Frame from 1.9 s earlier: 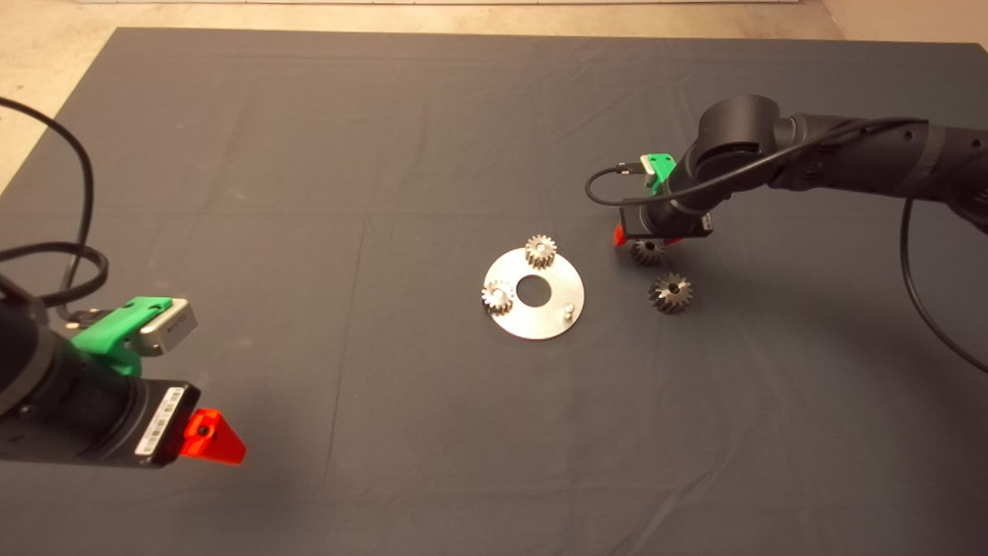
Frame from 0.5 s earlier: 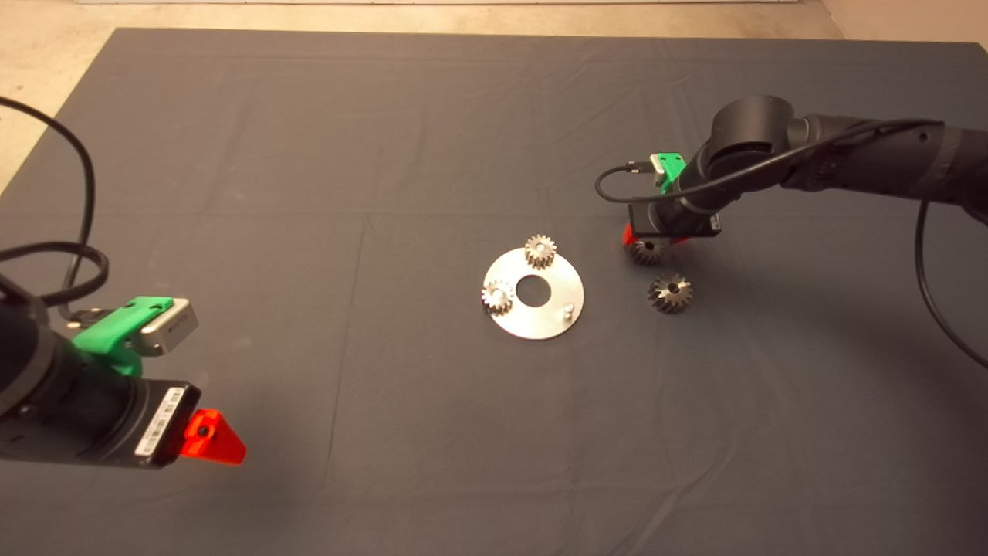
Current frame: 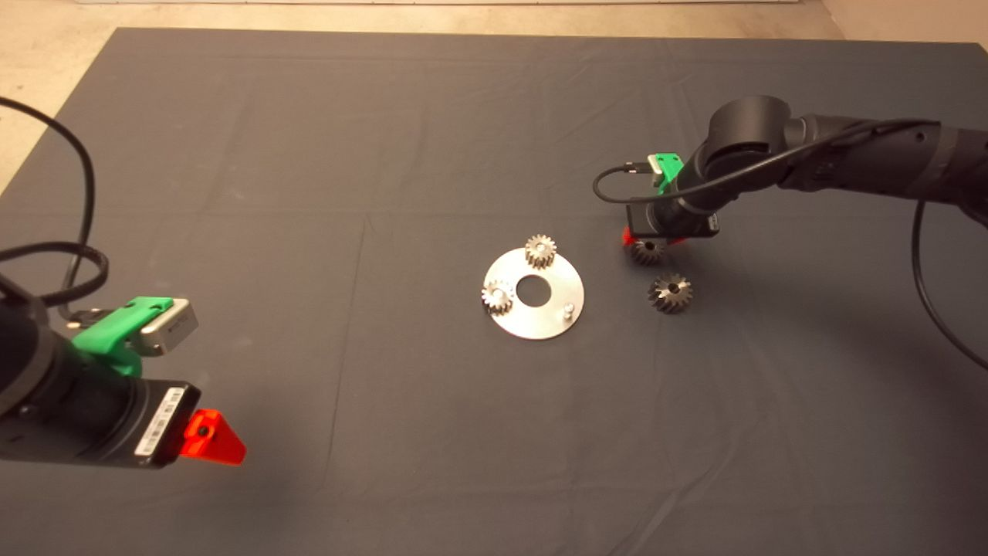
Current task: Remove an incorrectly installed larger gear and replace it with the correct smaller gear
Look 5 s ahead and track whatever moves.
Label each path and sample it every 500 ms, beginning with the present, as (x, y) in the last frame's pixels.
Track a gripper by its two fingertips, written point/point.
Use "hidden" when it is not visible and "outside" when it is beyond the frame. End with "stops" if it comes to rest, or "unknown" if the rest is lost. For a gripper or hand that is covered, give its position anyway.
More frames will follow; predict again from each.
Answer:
small steel gear: (648, 249) (648, 249) (648, 249) (648, 249) (648, 249) (649, 249) (649, 250) (650, 252) (647, 228) (639, 232) (633, 268)
right gripper: (625, 246)/(676, 244) (627, 246)/(673, 244) (625, 247)/(672, 246) (627, 248)/(668, 246) (630, 249)/(665, 247) (631, 249)/(664, 248) (631, 250)/(665, 249) (631, 252)/(665, 250) (629, 228)/(664, 226) (621, 230)/(658, 228) (615, 264)/(653, 262)

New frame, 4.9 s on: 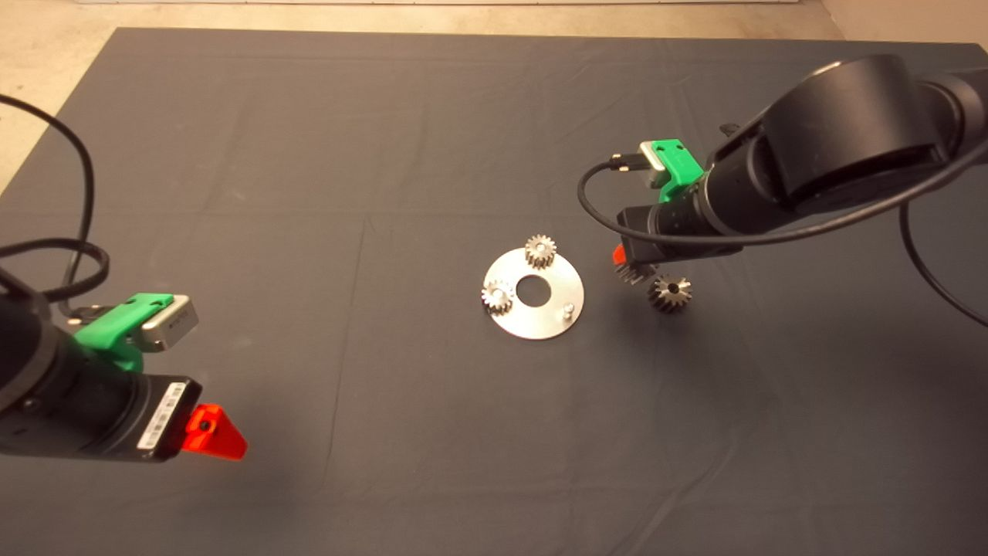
small steel gear: (634, 266) (625, 286) (613, 304) (593, 315) (587, 322) (591, 313) (587, 295) (590, 244) (589, 266) (586, 290) (582, 315)
left gripper: (244, 454)/(142, 443) (247, 450)/(144, 439) (250, 446)/(145, 435) (252, 443)/(147, 432) (252, 443)/(147, 432) (252, 443)/(147, 432) (252, 440)/(147, 429) (253, 437)/(147, 426) (255, 437)/(148, 426) (256, 433)/(148, 421) (256, 429)/(148, 417)
right gripper: (616, 261)/(655, 259) (606, 281)/(644, 279) (594, 300)/(631, 298) (574, 312)/(611, 311) (569, 319)/(606, 317) (573, 310)/(608, 308) (570, 292)/(604, 290) (571, 241)/(608, 239) (571, 263)/(608, 261) (567, 287)/(603, 286) (563, 312)/(599, 310)

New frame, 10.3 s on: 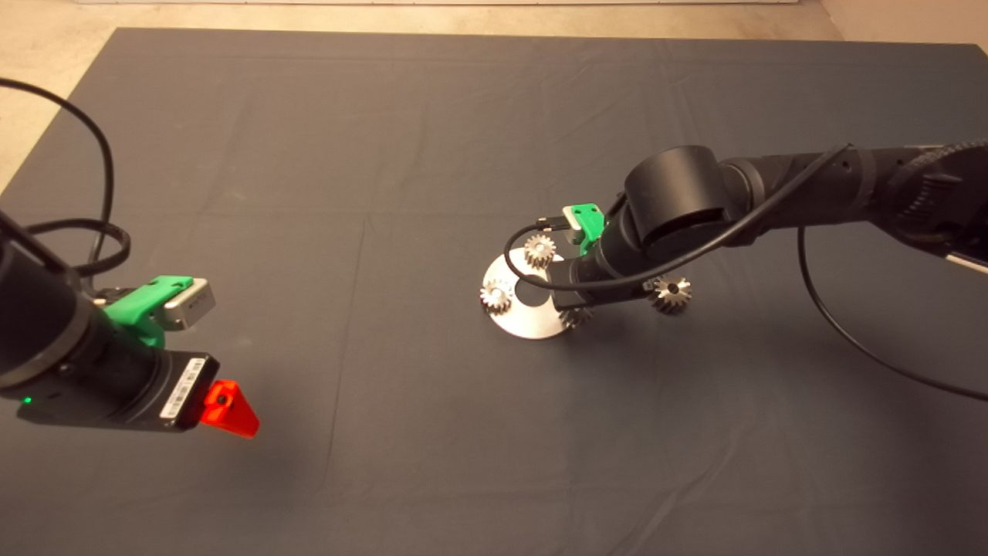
small steel gear: (573, 312) (568, 303) (567, 301) (568, 297) (587, 256) (590, 275) (592, 293) (593, 311) (591, 314) (593, 303) (590, 300)
right gripper: (556, 309)/(590, 307) (551, 300)/(585, 297) (550, 297)/(584, 294) (551, 294)/(585, 291) (570, 253)/(604, 250) (572, 272)/(607, 269) (574, 290)/(611, 287) (574, 308)/(611, 305) (573, 311)/(610, 308) (575, 299)/(612, 296) (571, 295)/(608, 292)

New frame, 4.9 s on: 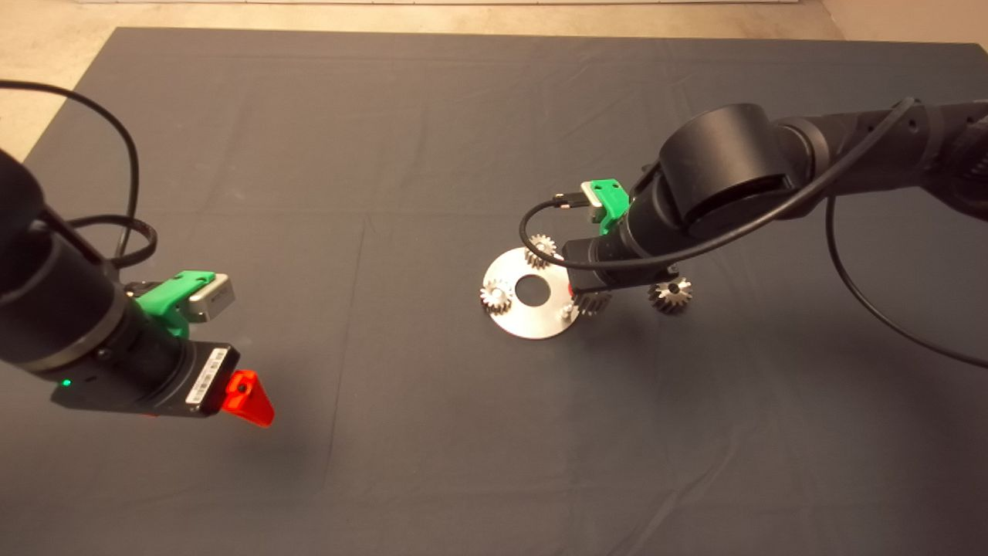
small steel gear: (590, 300) (588, 300) (585, 301) (581, 304) (577, 306) (576, 306) (576, 309) (576, 312) (576, 314) (569, 311) (564, 305)
right gripper: (571, 295)/(608, 292) (570, 295)/(607, 292) (567, 298)/(603, 295) (564, 301)/(599, 297) (560, 303)/(595, 300) (559, 303)/(594, 300) (559, 306)/(594, 303) (559, 309)/(593, 306) (559, 310)/(593, 307) (552, 308)/(586, 304) (547, 302)/(581, 299)

